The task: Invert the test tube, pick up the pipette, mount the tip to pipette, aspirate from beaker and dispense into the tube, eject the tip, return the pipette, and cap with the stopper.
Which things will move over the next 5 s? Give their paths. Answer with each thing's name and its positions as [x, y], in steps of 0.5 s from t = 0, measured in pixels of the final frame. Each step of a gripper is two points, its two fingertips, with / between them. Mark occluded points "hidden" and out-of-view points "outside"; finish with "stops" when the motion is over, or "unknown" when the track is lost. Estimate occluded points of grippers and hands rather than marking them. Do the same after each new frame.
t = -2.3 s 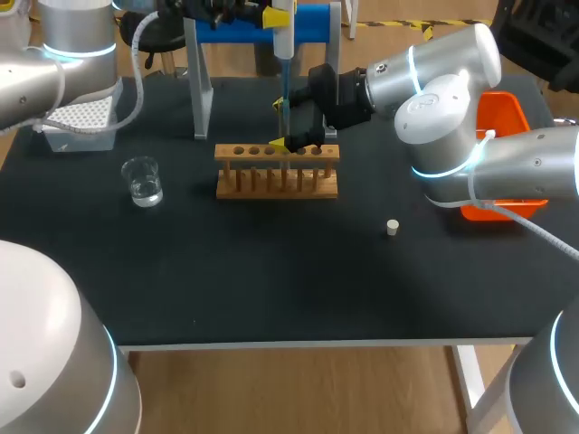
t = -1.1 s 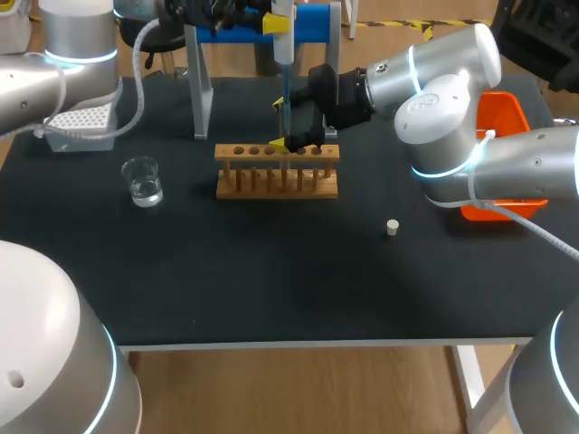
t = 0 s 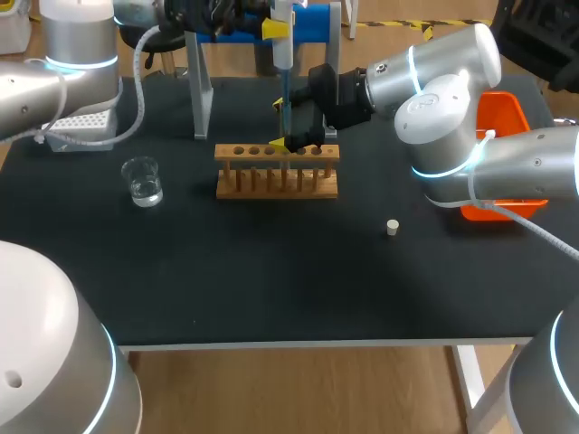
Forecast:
robot's right gripper: [269, 145]/[272, 111] [269, 145]/[272, 111] [269, 145]/[272, 111] [269, 145]/[272, 111] [269, 145]/[272, 111] [269, 145]/[272, 111] [269, 145]/[272, 110] [280, 139]/[284, 106] [305, 124]/[312, 93] [329, 87]/[341, 56] [352, 41]/[365, 9]

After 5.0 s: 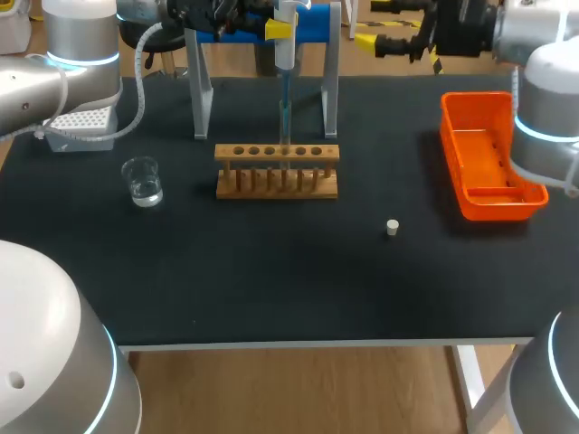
robot's right gripper: [353, 38]/[366, 6] [362, 3]/outside outside outside outside outside outside outside outside outside outside

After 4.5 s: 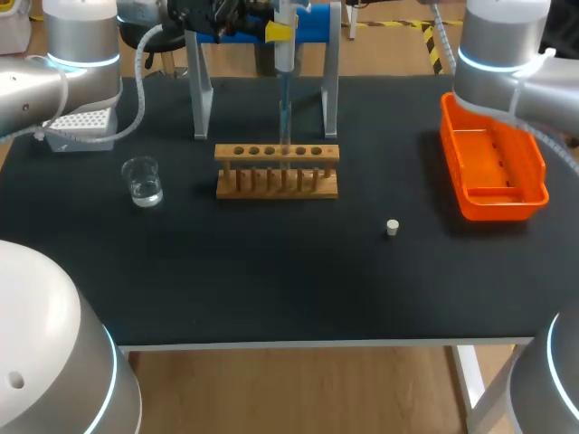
robot's right gripper: outside outside outside outside [357, 27]/outside [345, 97]/[347, 61] [309, 124]/[313, 90] [290, 137]/[292, 104] [268, 144]/[269, 111] [260, 147]/[264, 115] [258, 147]/[263, 114]

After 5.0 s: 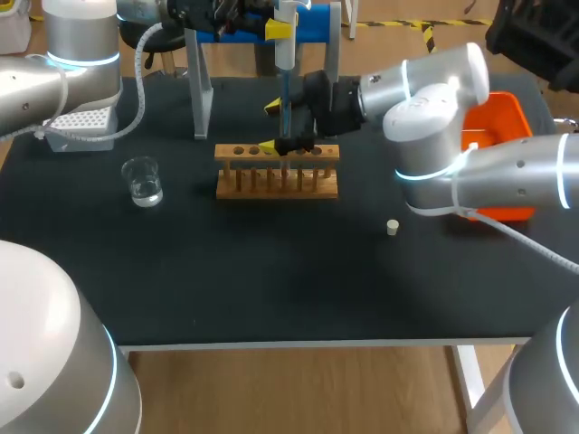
white pipette with blue tip: [286, 52] [286, 52] [286, 51] [288, 43] [292, 36] [295, 28] [299, 20] [287, 11] [249, 37] [206, 115] [244, 141]
robot's left gripper: [297, 18]/[293, 26] [297, 18]/[293, 26] [298, 17]/[293, 25] [302, 10]/[298, 18] [307, 2]/[302, 11] outside/[306, 2] outside outside outside [215, 87]/[211, 99] [259, 122]/[258, 135]

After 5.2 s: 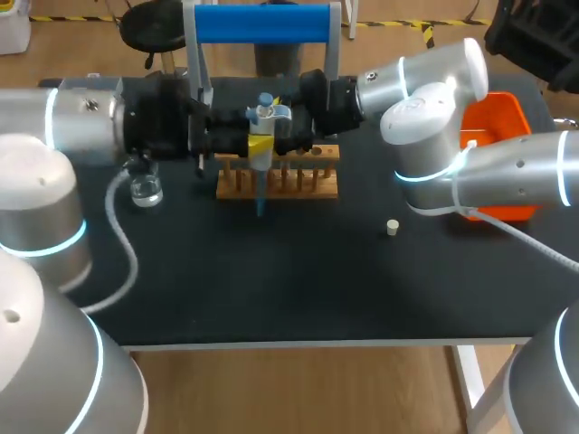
white pipette with blue tip: [262, 150] [276, 149] [278, 149] [278, 148] [278, 148] [278, 148] [278, 148] [277, 149] stops
robot's left gripper: [273, 124]/[274, 136] [289, 123]/[290, 135] stops
robot's right gripper: [257, 147]/[262, 114] [257, 147]/[262, 114] [257, 149]/[261, 116] [263, 146]/[264, 113] [278, 143]/[280, 111] [308, 137]/[312, 106] [334, 142]/[336, 109] [332, 157]/[332, 121] [315, 163]/[313, 126] [302, 171]/[296, 134] [281, 172]/[273, 134]

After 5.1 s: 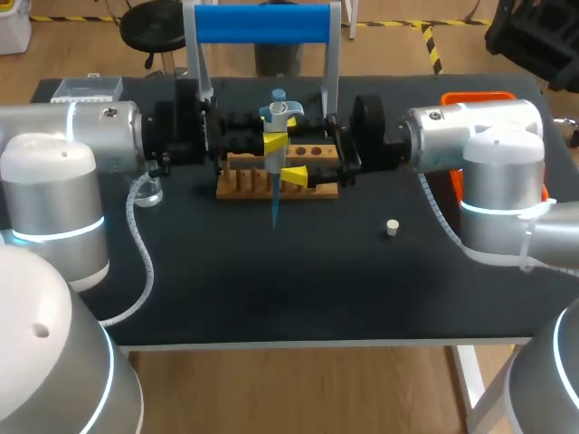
white pipette with blue tip: [276, 153] [276, 153] [276, 153] [275, 152] [275, 152] [276, 150] [289, 147] [316, 140] [354, 122] [362, 117] [374, 113]
robot's left gripper: [285, 123]/[287, 134] [285, 123]/[287, 134] [285, 123]/[287, 134] [285, 123]/[287, 134] [285, 122]/[287, 133] [284, 114]/[289, 143] [283, 109]/[290, 149] stops
robot's right gripper: [277, 172]/[270, 134] [264, 172]/[258, 134] [259, 166]/[254, 132] [256, 157]/[253, 139] [254, 153]/[253, 143] [255, 152]/[254, 141] [263, 151]/[261, 141] [298, 142]/[296, 132] [339, 122]/[336, 111] [344, 117]/[341, 107] [348, 117]/[345, 107]

